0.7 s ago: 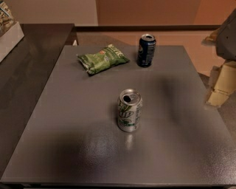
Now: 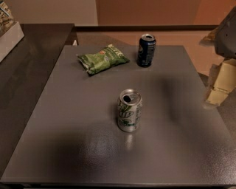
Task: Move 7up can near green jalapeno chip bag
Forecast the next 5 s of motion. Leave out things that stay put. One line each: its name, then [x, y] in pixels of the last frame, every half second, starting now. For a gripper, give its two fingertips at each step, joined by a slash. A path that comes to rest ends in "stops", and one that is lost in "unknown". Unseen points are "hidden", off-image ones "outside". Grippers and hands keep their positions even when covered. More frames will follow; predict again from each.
silver and green 7up can: [129, 110] [129, 110] [129, 110] [129, 110] [129, 110] [129, 110] [127, 105] [123, 96] [116, 86] [112, 79] [110, 72]
robot gripper: [208, 106]/[201, 43] [187, 114]/[181, 51] [166, 122]/[160, 59] [149, 126]/[143, 68] [138, 124]/[135, 78] [128, 122]/[126, 88] [122, 115]/[121, 86] [116, 102]/[117, 78] [108, 91]/[113, 69] [103, 81]/[109, 62] [101, 74]/[108, 57]

